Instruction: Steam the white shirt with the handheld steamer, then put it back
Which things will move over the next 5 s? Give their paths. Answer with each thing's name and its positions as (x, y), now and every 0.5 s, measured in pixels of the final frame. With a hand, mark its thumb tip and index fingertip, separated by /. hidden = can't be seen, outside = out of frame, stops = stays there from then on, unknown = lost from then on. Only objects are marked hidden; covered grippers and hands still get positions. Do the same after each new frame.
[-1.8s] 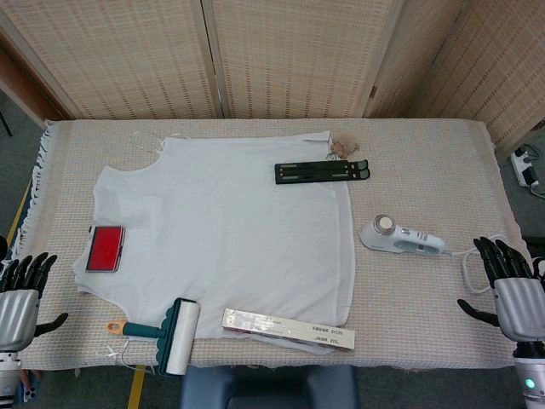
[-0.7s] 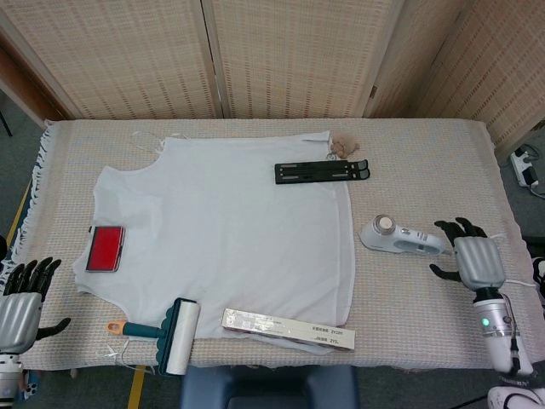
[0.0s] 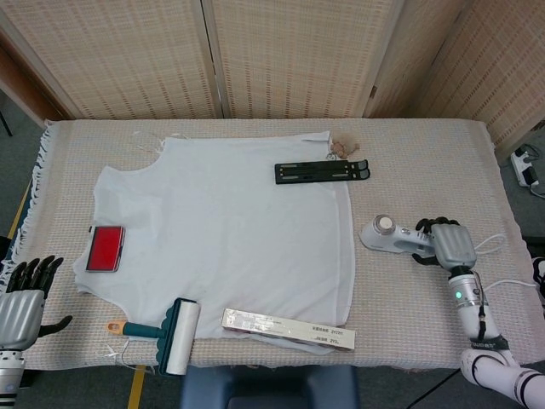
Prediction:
white handheld steamer: (400, 238) (397, 241) (390, 244) (380, 242) (356, 232) (323, 230) (304, 234) (324, 229) (325, 223) (307, 233) (294, 250)
left robot hand: (72, 317)/(63, 258) (71, 318)/(62, 260) (82, 308)/(77, 254) (131, 274)/(139, 235) (194, 266)/(206, 240) (216, 273)/(226, 246) stops
right robot hand: (413, 255)/(416, 228) (405, 253)/(406, 231) (397, 252)/(394, 233) (390, 248)/(384, 229) (366, 239)/(360, 219) (332, 236)/(328, 217) (311, 238)/(307, 222) (331, 234)/(326, 218) (332, 229)/(327, 211) (314, 238)/(309, 221) (302, 253)/(295, 238)

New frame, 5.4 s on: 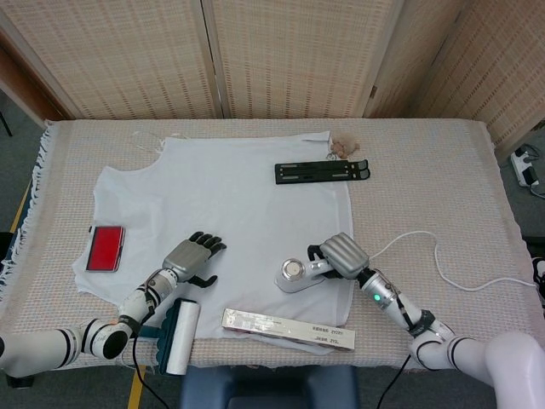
white handheld steamer: (310, 271) (315, 266) (308, 245) (313, 227) (319, 216) (298, 214) (330, 207) (367, 210) (399, 233) stops
left robot hand: (216, 277)/(227, 246) (217, 276)/(228, 245) (217, 275)/(227, 245) (216, 275)/(225, 244) (214, 275)/(224, 244) (214, 275)/(223, 245) (213, 274)/(222, 243) (211, 270)/(219, 236) (195, 269)/(202, 230) (153, 261)/(151, 216) (81, 282)/(69, 231)
right robot hand: (320, 273)/(312, 259) (326, 269)/(317, 254) (318, 248)/(310, 233) (321, 231)/(315, 216) (326, 220)/(321, 204) (303, 219)/(300, 202) (336, 213)/(334, 197) (374, 217)/(371, 199) (408, 241)/(405, 215) (416, 252)/(421, 196) (450, 280)/(460, 222)

